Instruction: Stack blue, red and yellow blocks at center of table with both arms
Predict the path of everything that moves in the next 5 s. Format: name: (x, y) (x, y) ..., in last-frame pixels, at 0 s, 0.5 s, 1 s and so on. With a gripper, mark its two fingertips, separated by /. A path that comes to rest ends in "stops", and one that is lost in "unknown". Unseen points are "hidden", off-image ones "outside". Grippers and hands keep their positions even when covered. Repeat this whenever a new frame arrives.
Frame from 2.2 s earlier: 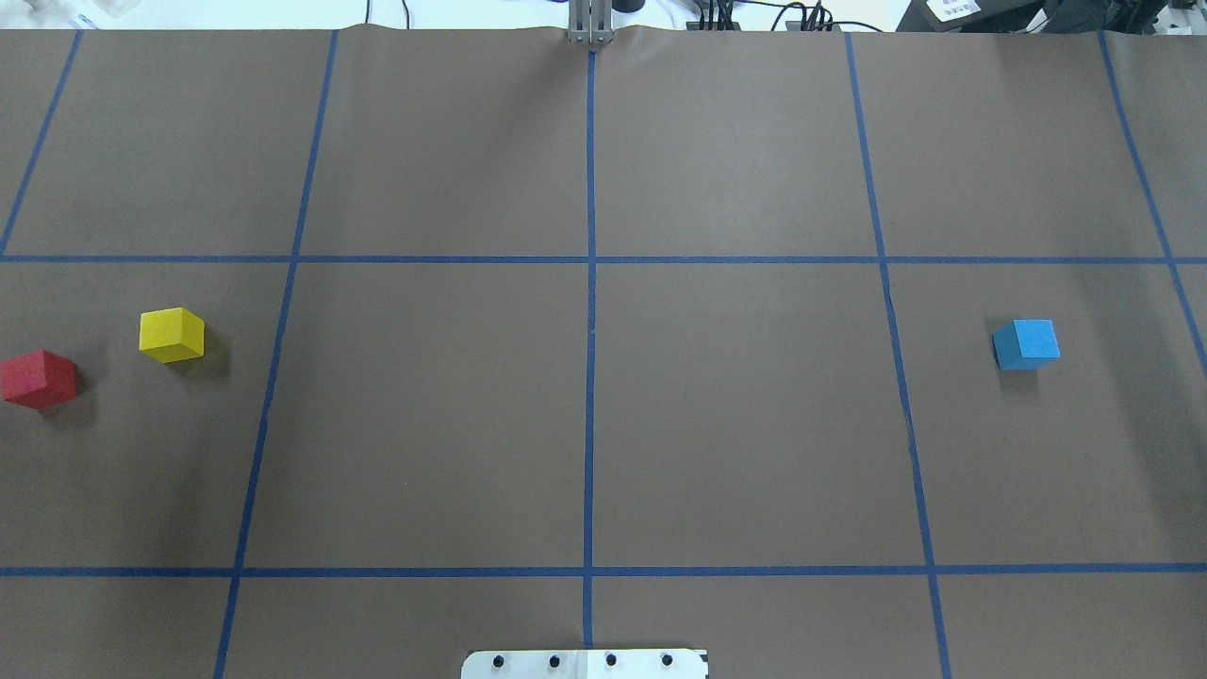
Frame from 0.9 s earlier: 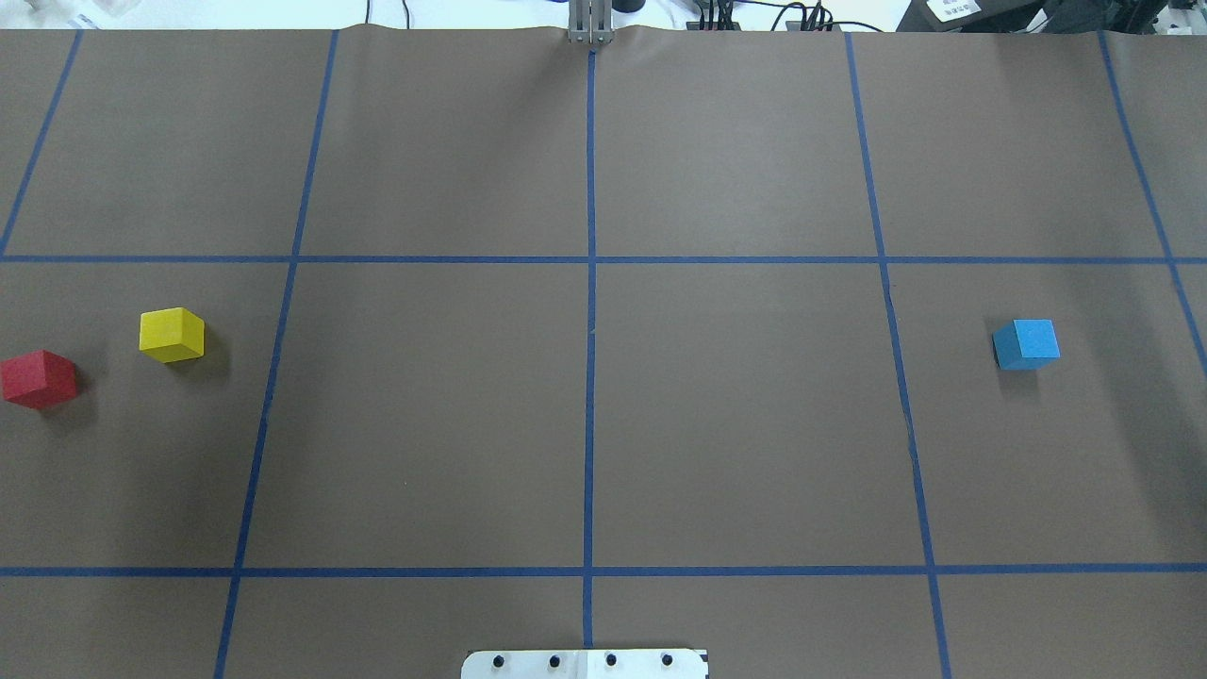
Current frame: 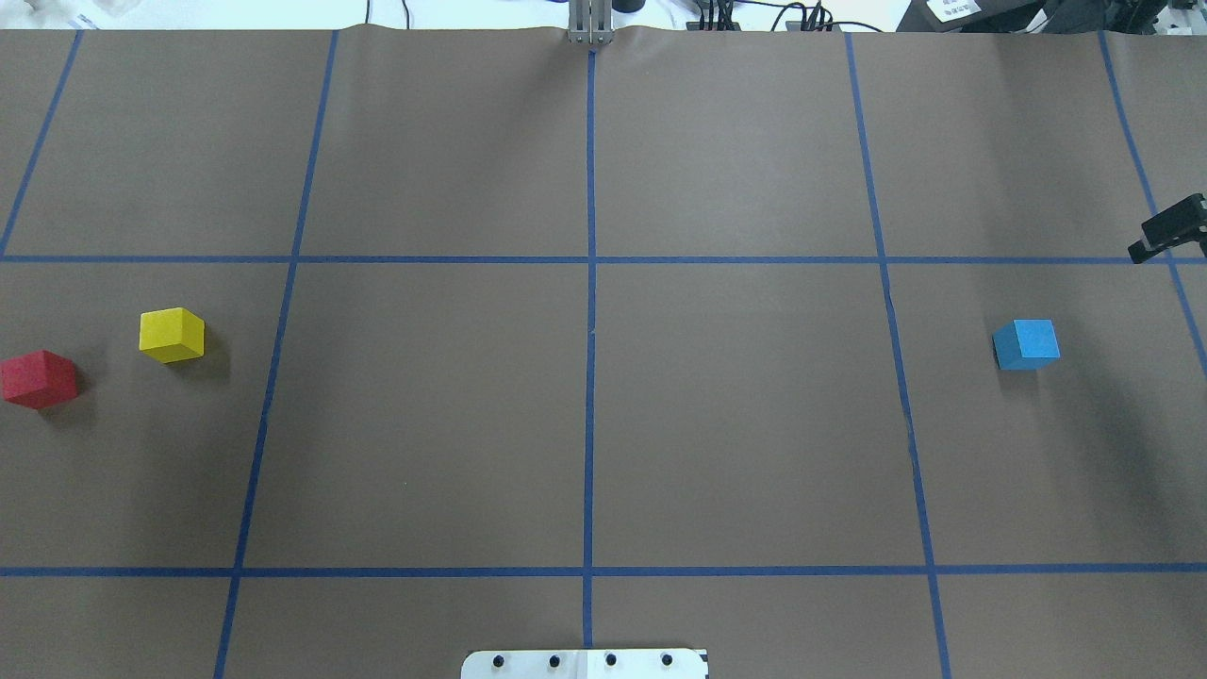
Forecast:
blue block: (1026, 343) (1026, 343) (1026, 343) (1026, 343) (1018, 338) (938, 302) (826, 252) (655, 258) (606, 297) (586, 328) (590, 336)
robot's right gripper: (1121, 262)/(1187, 258) (1058, 297)/(1121, 295) (1010, 328)/(1073, 324) (1002, 345)/(1065, 340) (1000, 343)/(1045, 339) (957, 307)/(992, 303) (815, 240)/(854, 237) (642, 265)/(682, 261) (581, 308)/(620, 304) (566, 327)/(604, 328) (575, 333)/(612, 334)

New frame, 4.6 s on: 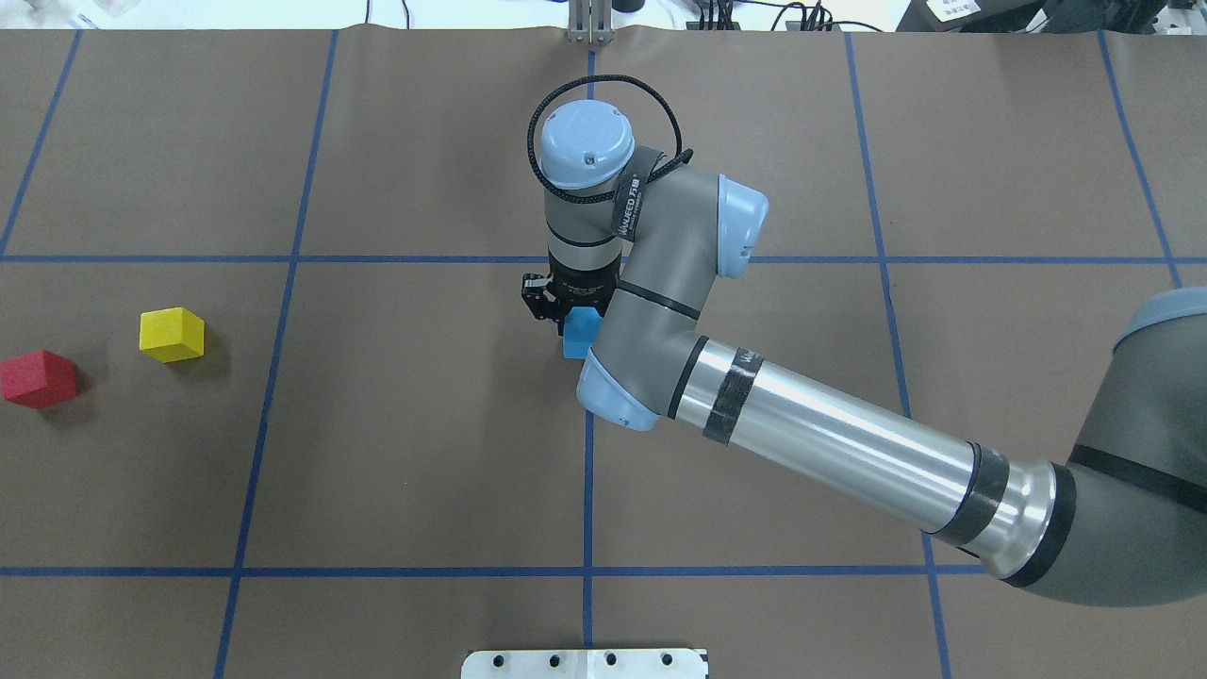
robot's left gripper: outside outside outside outside outside outside/(24, 314) outside/(47, 335) outside/(64, 351) outside/(72, 365) (12, 381)/(56, 374) (34, 359)/(77, 354)
robot's right gripper: (567, 329)/(605, 330) (575, 334)/(613, 334) (553, 319)/(617, 321) (565, 246)/(639, 255) (725, 175)/(797, 184) (817, 183)/(888, 183) stops

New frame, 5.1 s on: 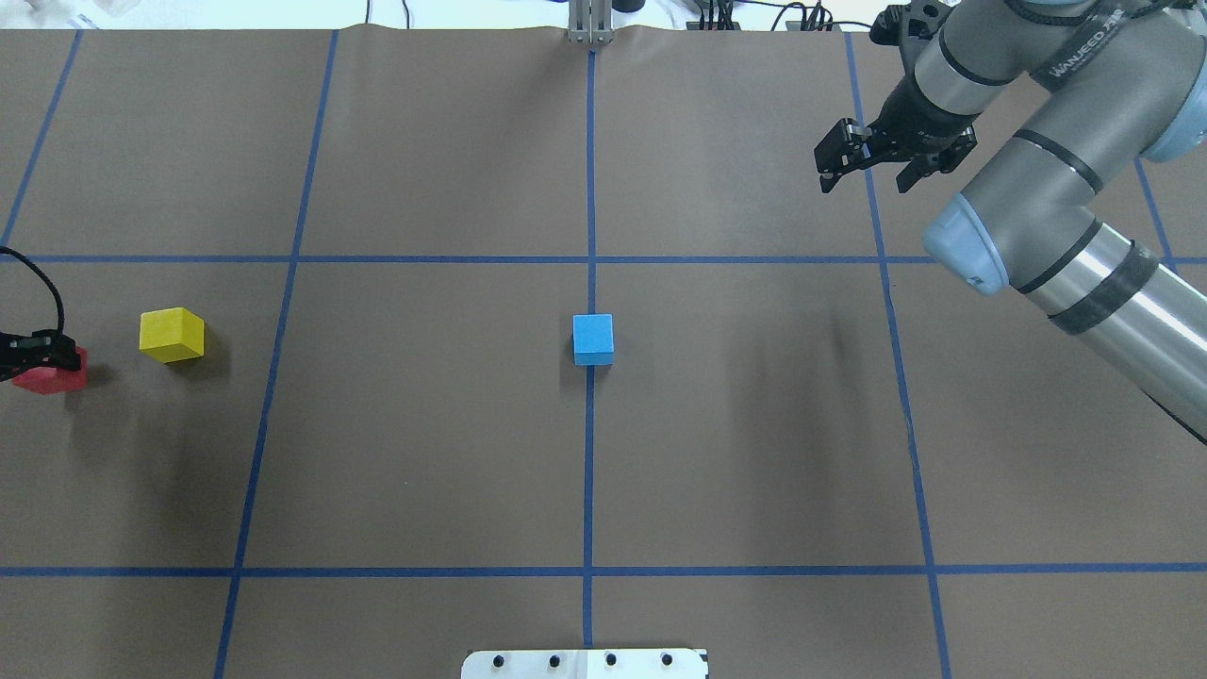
red block: (51, 368) (146, 259) (269, 230) (399, 263) (528, 297) (585, 311) (587, 313) (587, 314) (589, 318) stops
robot's left gripper: (45, 338)/(89, 334) (128, 242)/(176, 242) (307, 246)/(353, 243) (466, 290)/(509, 291) (540, 294)/(582, 296) (564, 308)/(606, 308) (566, 309)/(607, 309) (566, 310)/(607, 311) (569, 316)/(610, 316) (571, 319)/(612, 319) (562, 326)/(632, 323)
robot's right gripper: (826, 187)/(896, 187) (826, 188)/(896, 188) (828, 190)/(898, 190) (845, 182)/(915, 182) (901, 170)/(971, 167) (910, 172)/(980, 169) stops

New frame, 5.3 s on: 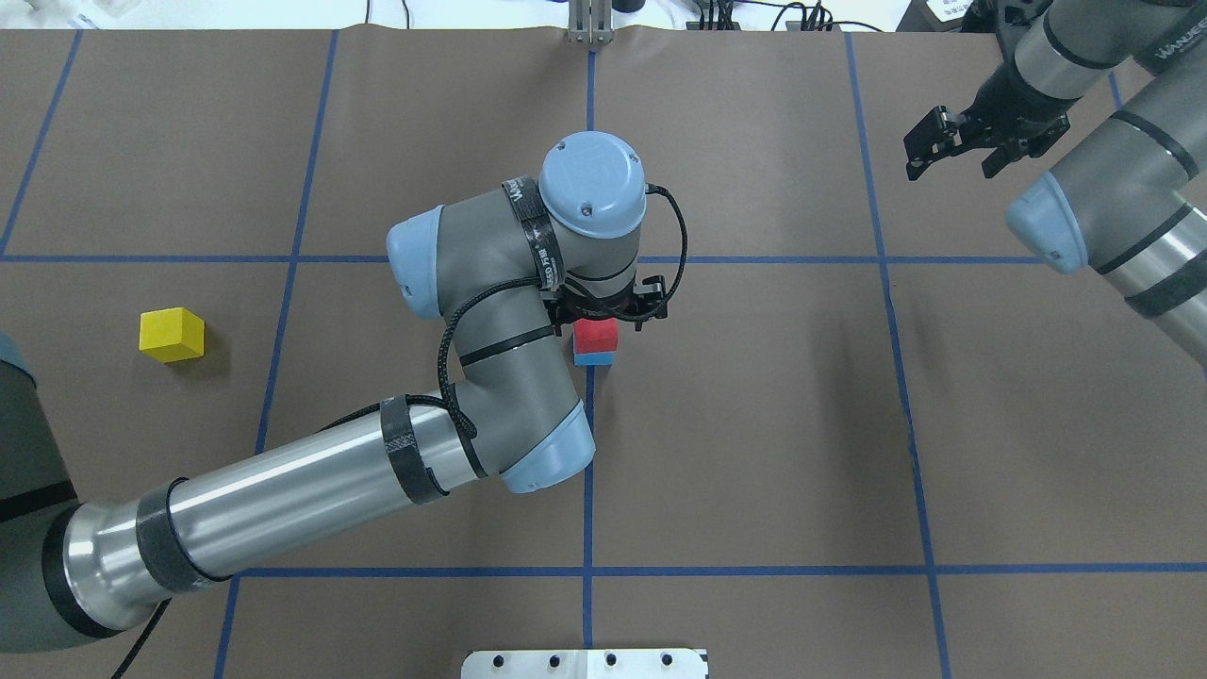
robot's left gripper: (562, 323)/(634, 320) (513, 256)/(592, 256) (283, 231)/(366, 242) (145, 274)/(223, 286) (109, 305)/(186, 310) (117, 309)/(194, 312) (125, 309)/(199, 312) (128, 309)/(201, 312) (133, 317)/(206, 318) (137, 329)/(209, 328) (155, 330)/(201, 329)

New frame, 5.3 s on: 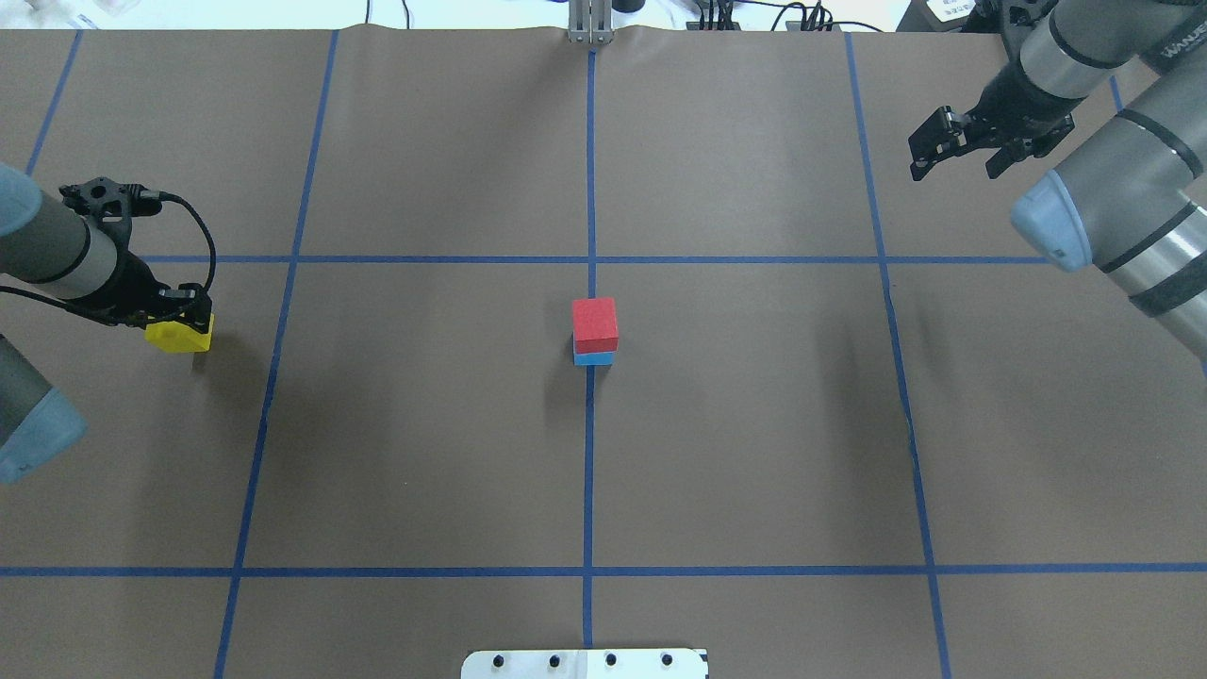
yellow block: (179, 328) (216, 289) (332, 258) (459, 246) (513, 267) (567, 288) (590, 298) stops
robot's left gripper: (162, 323)/(205, 323) (220, 263)/(266, 262) (321, 204)/(374, 203) (467, 262)/(519, 260) (542, 272)/(589, 271) (560, 287)/(605, 286) (565, 299)/(610, 299) (567, 301)/(612, 300) (571, 304)/(615, 303) (568, 307)/(612, 306) (553, 306)/(623, 301)

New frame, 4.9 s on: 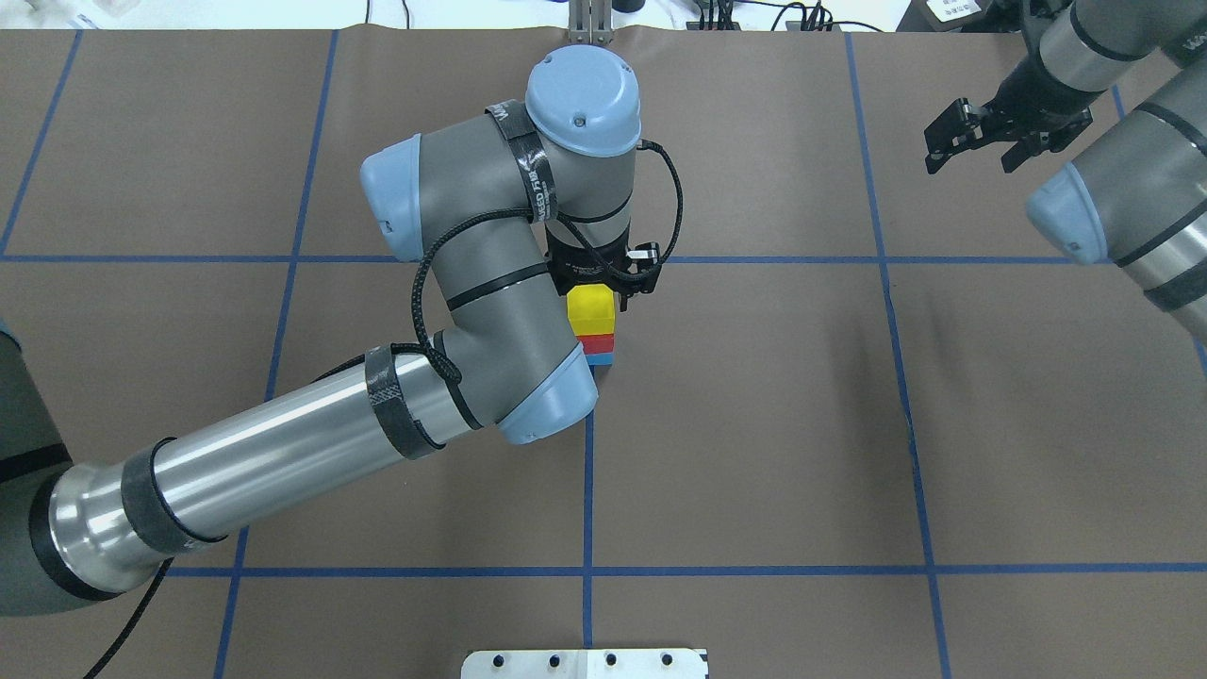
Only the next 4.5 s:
robot's left gripper: (559, 307)/(618, 304) (553, 303)/(631, 297) (474, 230)/(564, 228) (117, 138)/(209, 157) outside outside outside stops
robot's right gripper: (931, 168)/(1002, 166) (935, 166)/(1005, 164) (946, 158)/(1017, 156) (974, 157)/(1046, 154) (1064, 168)/(1140, 164) outside outside outside outside outside

